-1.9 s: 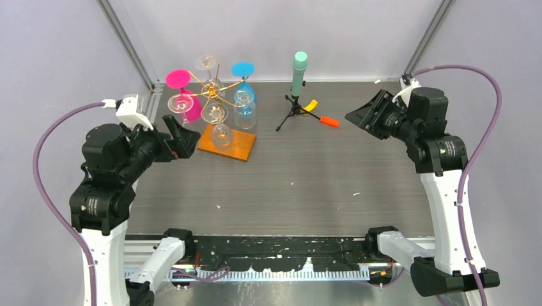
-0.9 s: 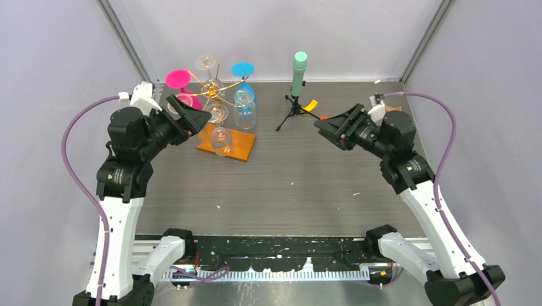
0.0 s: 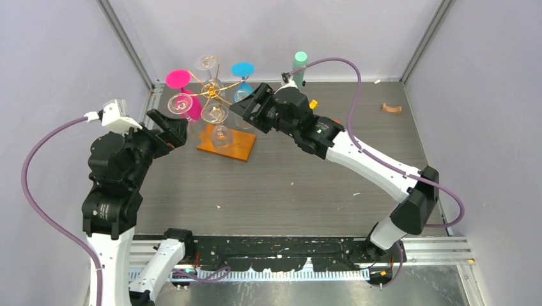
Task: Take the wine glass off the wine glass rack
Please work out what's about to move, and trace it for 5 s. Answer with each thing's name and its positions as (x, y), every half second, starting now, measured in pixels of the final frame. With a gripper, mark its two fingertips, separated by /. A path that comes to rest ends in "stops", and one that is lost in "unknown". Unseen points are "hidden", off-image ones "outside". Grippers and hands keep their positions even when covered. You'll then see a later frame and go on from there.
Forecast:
clear wine glass: (219, 129) (219, 131) (219, 129) (219, 129) (220, 130) (217, 128) (213, 126) (216, 120) (222, 118) (226, 118) (236, 133)
robot's left gripper: (160, 129)/(185, 118) (158, 132)/(184, 121) (153, 133)/(181, 123) (153, 135)/(181, 124) (152, 135)/(180, 125) (151, 135)/(180, 125) (150, 135)/(179, 125) (150, 136)/(179, 125) (154, 135)/(183, 127) (163, 135)/(191, 130) (182, 134)/(209, 143)
robot's right gripper: (233, 107)/(245, 116) (224, 110)/(234, 118) (222, 113)/(226, 117) (222, 110)/(222, 110) (221, 111)/(221, 111) (217, 113)/(217, 113) (210, 105)/(210, 105) (211, 101)/(211, 101) (219, 96)/(219, 96) (227, 97)/(227, 97) (239, 115)/(239, 115)

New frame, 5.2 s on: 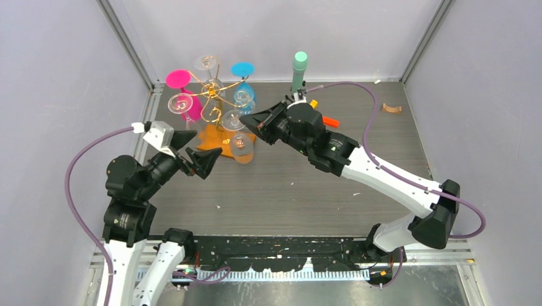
clear wine glass: (240, 139) (244, 140) (245, 139) (240, 142) (237, 145) (231, 137) (216, 124) (203, 122) (199, 121) stops
robot's left gripper: (198, 131)/(221, 146) (228, 121)/(240, 137) (242, 124)/(247, 142) (251, 128)/(252, 136) (251, 134)/(251, 135) (242, 119)/(242, 120) (202, 91)/(203, 91) (182, 94)/(182, 93) (186, 98)/(186, 97) stops
robot's right gripper: (243, 119)/(243, 119) (251, 119)/(251, 119) (253, 119)/(253, 119) (248, 119)/(248, 119) (246, 118)/(246, 121) (257, 120)/(262, 134) (252, 133)/(255, 140) (237, 136)/(236, 138) (223, 127)/(221, 131) (220, 126)/(219, 128) (220, 123)/(220, 124)

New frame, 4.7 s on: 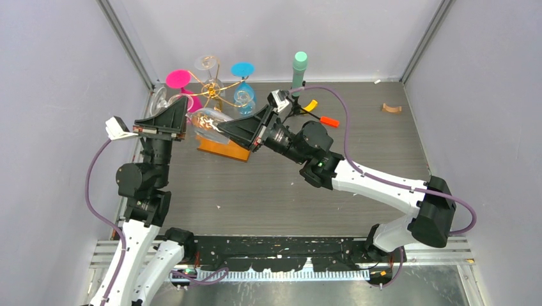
clear wine glass: (197, 120) (197, 121) (205, 115) (217, 112) (281, 102) (323, 123) (339, 128) stops
robot's left gripper: (186, 96)/(185, 96) (186, 101)/(181, 98) (187, 107)/(181, 102) (194, 115)/(197, 118) (191, 123)/(207, 139) (194, 125)/(212, 136) (193, 129)/(213, 139) (190, 134)/(213, 142) (186, 135)/(210, 141) (183, 136)/(209, 141) (165, 128)/(195, 126)
robot's right gripper: (220, 124)/(220, 126) (221, 122)/(220, 123) (224, 116)/(223, 117) (229, 114)/(229, 115) (292, 105)/(292, 105) (327, 127)/(330, 128) (330, 130)/(332, 131) (339, 120)/(342, 121) (334, 115)/(336, 115) (332, 118)/(338, 119) (332, 107)/(346, 111)

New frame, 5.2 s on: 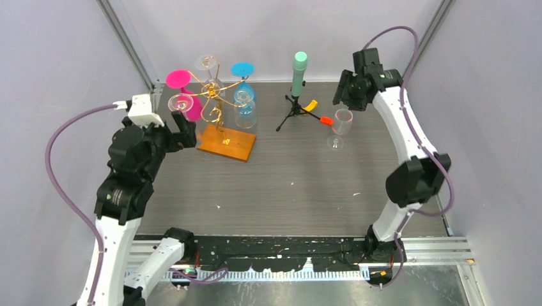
clear champagne flute: (188, 122) (188, 122) (188, 122) (185, 121) (183, 120) (180, 119) (177, 115) (180, 111) (191, 111) (194, 123) (199, 143)
robot's left gripper: (164, 125)/(194, 122) (152, 106)/(179, 96) (164, 108)/(177, 99) (173, 108)/(175, 105) (176, 103)/(176, 102) (177, 101)/(177, 101) (167, 102)/(167, 101) (171, 91)/(171, 91) (184, 91)/(184, 91) (187, 103)/(187, 103) (183, 131)/(183, 130)
robot's right gripper: (335, 103)/(349, 108) (339, 106)/(352, 113) (339, 116)/(348, 122) (338, 117)/(346, 122) (338, 117)/(346, 122) (338, 118)/(345, 122) (338, 117)/(345, 122) (338, 117)/(346, 122) (335, 117)/(345, 124) (326, 119)/(336, 126) (315, 130)/(324, 136)

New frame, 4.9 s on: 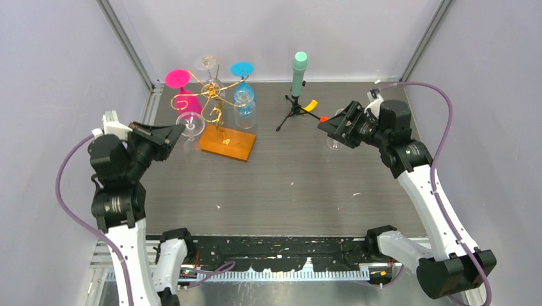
clear champagne flute: (191, 139) (223, 155) (245, 164) (251, 164) (247, 165) (263, 145) (269, 152) (277, 141) (275, 136) stops
robot's left gripper: (182, 126)/(182, 125) (214, 143)/(214, 143) (231, 143)/(231, 143) (234, 143)/(234, 143) (233, 145)/(233, 135) (228, 149)/(233, 146) (238, 145)/(246, 147) (237, 155)/(242, 146) (244, 148)/(245, 140) (252, 143)/(253, 137) (256, 137)/(256, 136)
robot's right gripper: (319, 126)/(328, 133) (279, 156)/(286, 152) (253, 167)/(259, 152) (239, 160)/(243, 149) (238, 152)/(238, 151) (261, 130)/(262, 130) (278, 127)/(279, 127) (296, 120)/(296, 121) stops

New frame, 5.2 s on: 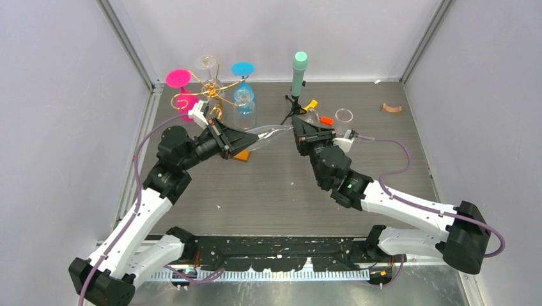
clear champagne flute: (274, 134) (266, 137) (258, 138) (266, 132) (304, 135) (303, 140) (301, 143) (299, 146) stops
robot's left gripper: (256, 136)/(256, 136) (253, 147)/(253, 146) (245, 144)/(245, 144) (256, 132)/(257, 132) (303, 136)/(304, 136) (303, 145)/(304, 145) (296, 150)/(297, 151) (293, 134)/(301, 141) (295, 122)/(307, 131) (263, 116)/(282, 128) (217, 112)/(247, 125)
robot's right gripper: (295, 118)/(295, 121) (293, 129)/(296, 141) (312, 134)/(323, 143) (332, 138)/(351, 145) (356, 137)/(376, 145) (354, 154)/(373, 162) (342, 158)/(359, 166) (329, 159)/(345, 167) (321, 140)/(336, 148) (302, 121)/(318, 125) (308, 131)/(314, 131)

